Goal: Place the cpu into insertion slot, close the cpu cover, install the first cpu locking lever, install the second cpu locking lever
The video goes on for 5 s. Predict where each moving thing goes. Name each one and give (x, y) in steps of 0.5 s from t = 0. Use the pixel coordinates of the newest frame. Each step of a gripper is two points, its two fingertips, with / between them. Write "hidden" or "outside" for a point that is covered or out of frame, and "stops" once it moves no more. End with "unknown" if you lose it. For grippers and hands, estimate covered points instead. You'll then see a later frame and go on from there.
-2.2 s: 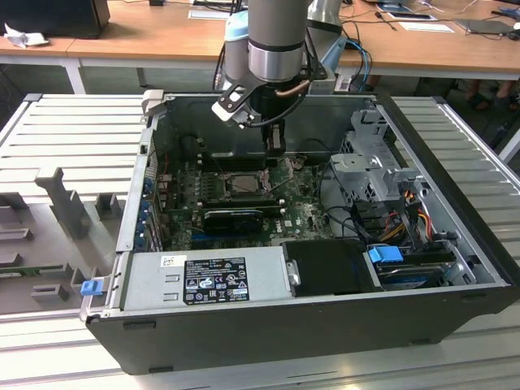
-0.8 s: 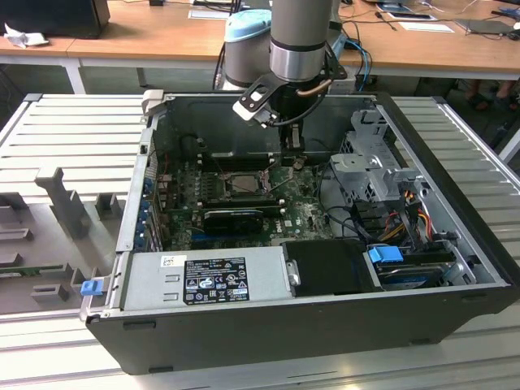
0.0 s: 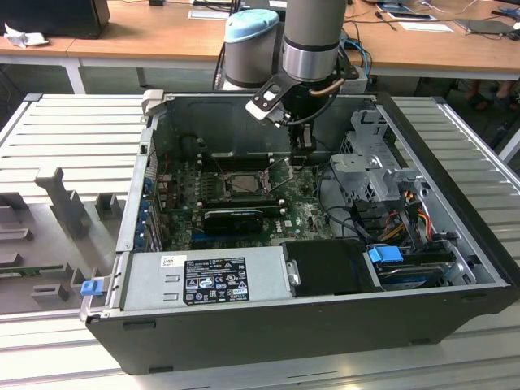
metal CPU socket cover: (279, 174) (279, 174) (279, 174) (278, 174) (277, 173) (276, 172) (274, 171) (272, 170) (270, 170) stops
gripper: (297, 165)/(297, 165) (302, 166)/(302, 165) (303, 169)/(303, 169) (298, 170)/(298, 170) (295, 170)/(295, 170) (293, 170)/(293, 170) (290, 170)/(289, 170) (287, 170)/(287, 170) (285, 170)/(285, 170) (280, 170)/(280, 170) (279, 170)/(279, 170)

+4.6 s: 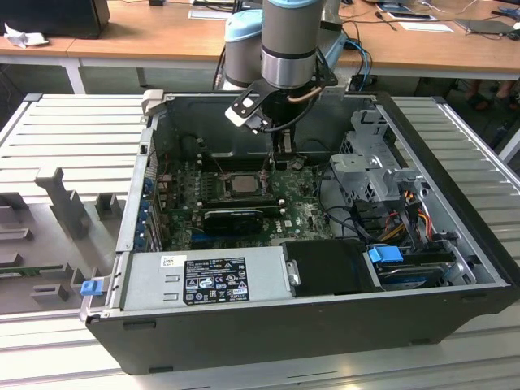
metal CPU socket cover: (267, 169) (266, 169) (264, 170) (259, 173) (255, 177) (250, 180) (245, 183) stops
gripper: (280, 170)/(279, 170) (279, 170)/(279, 170) (277, 170)/(277, 170) (274, 170)/(274, 170) (271, 170)/(271, 170) (268, 170)/(268, 170) (266, 174)/(266, 173) (260, 176)/(260, 176) (253, 177)/(253, 176) (248, 177)/(248, 177) (243, 177)/(243, 177)

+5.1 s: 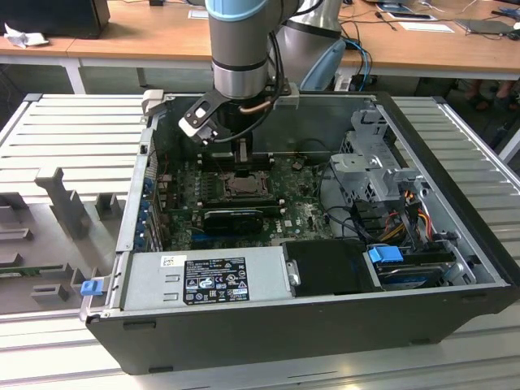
gripper: (242, 177)/(242, 177) (240, 177)/(240, 177) (241, 175)/(241, 175) (241, 174)/(241, 174) (241, 170)/(241, 170) (241, 166)/(241, 166) (241, 161)/(241, 161) (241, 157)/(241, 156) stops

